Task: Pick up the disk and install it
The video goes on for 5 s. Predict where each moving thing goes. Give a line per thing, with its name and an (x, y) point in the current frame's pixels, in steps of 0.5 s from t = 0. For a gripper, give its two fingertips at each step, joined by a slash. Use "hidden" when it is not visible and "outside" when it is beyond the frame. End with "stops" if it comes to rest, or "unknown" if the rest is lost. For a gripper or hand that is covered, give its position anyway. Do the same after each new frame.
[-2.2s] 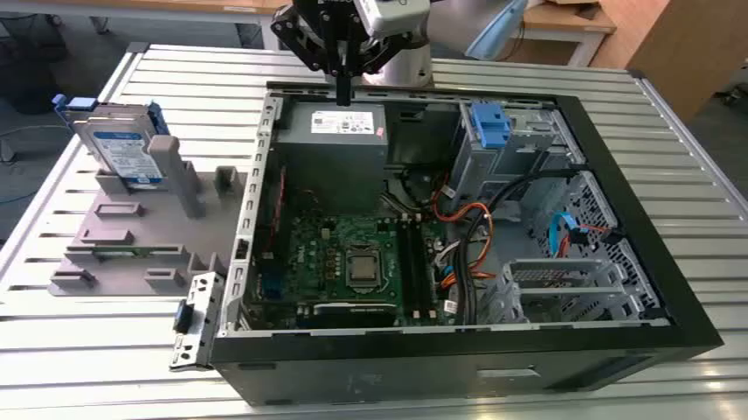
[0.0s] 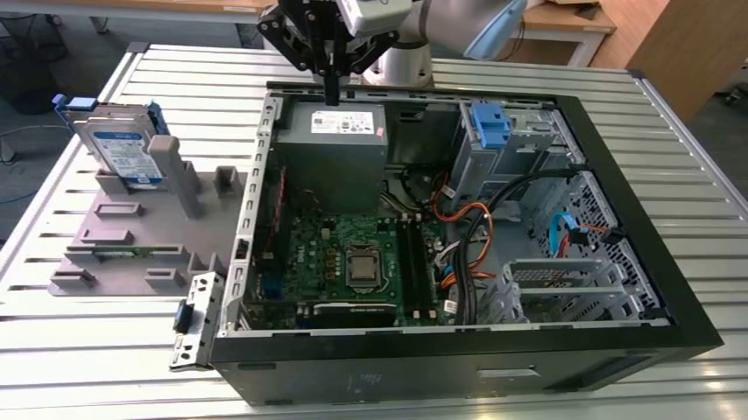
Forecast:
gripper: (333, 115)/(333, 115) (325, 115)/(325, 115) (316, 115)/(315, 115) (306, 115)/(306, 115) (297, 114)/(296, 114) (289, 114)/(288, 114) (280, 114)/(280, 114) (270, 114)/(270, 114) (261, 114)/(261, 114) stops

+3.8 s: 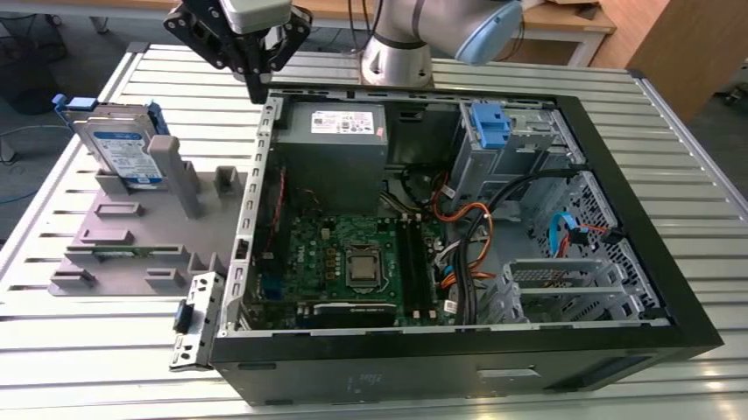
gripper: (264, 114)/(264, 114) (260, 114)/(260, 114) (259, 114)/(259, 114) (257, 114)/(256, 114) (255, 113)/(254, 113) (252, 113)/(251, 113) (244, 113)/(244, 113) (236, 113)/(236, 113) (231, 113)/(231, 113) stops

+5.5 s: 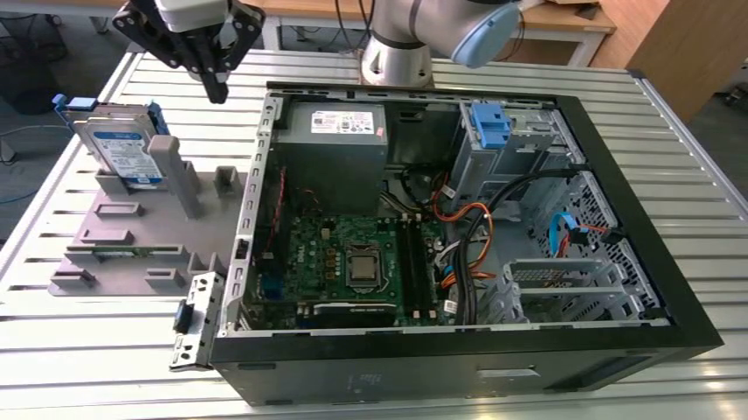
gripper: (226, 113)/(226, 113) (220, 113)/(219, 113) (212, 114)/(211, 114) (203, 114)/(202, 114) (196, 114)/(196, 114) (189, 114)/(189, 114) (185, 114)/(185, 114) (184, 114)/(183, 114) stops

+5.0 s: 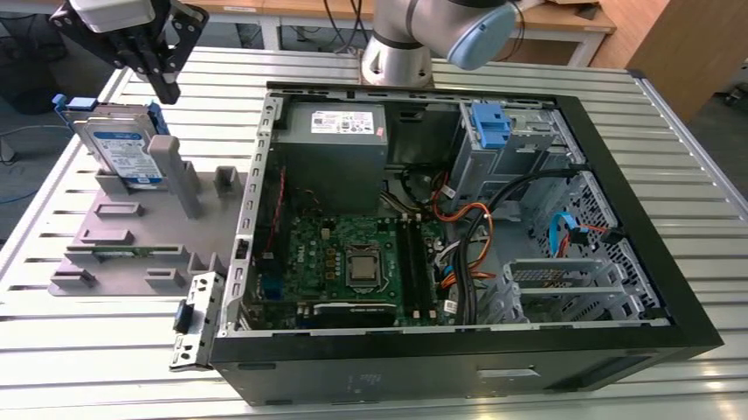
gripper: (179, 114)/(178, 114) (178, 114)/(178, 114) (177, 114)/(177, 114) (177, 114)/(176, 114) (175, 114)/(174, 114) (173, 114)/(172, 114) (172, 114)/(171, 114) (172, 114)/(171, 114) (170, 114)/(169, 114) (161, 114)/(161, 114) (150, 115)/(149, 115)

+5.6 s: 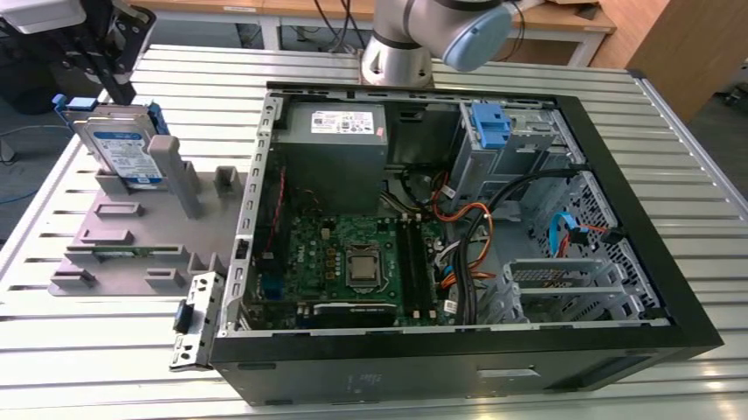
gripper: (137, 115)/(137, 115) (131, 116)/(130, 116) (130, 116)/(129, 116) (120, 117)/(119, 117) (118, 117)/(118, 117) (119, 115)/(119, 115) (120, 113)/(120, 113) (116, 111)/(115, 111) stops

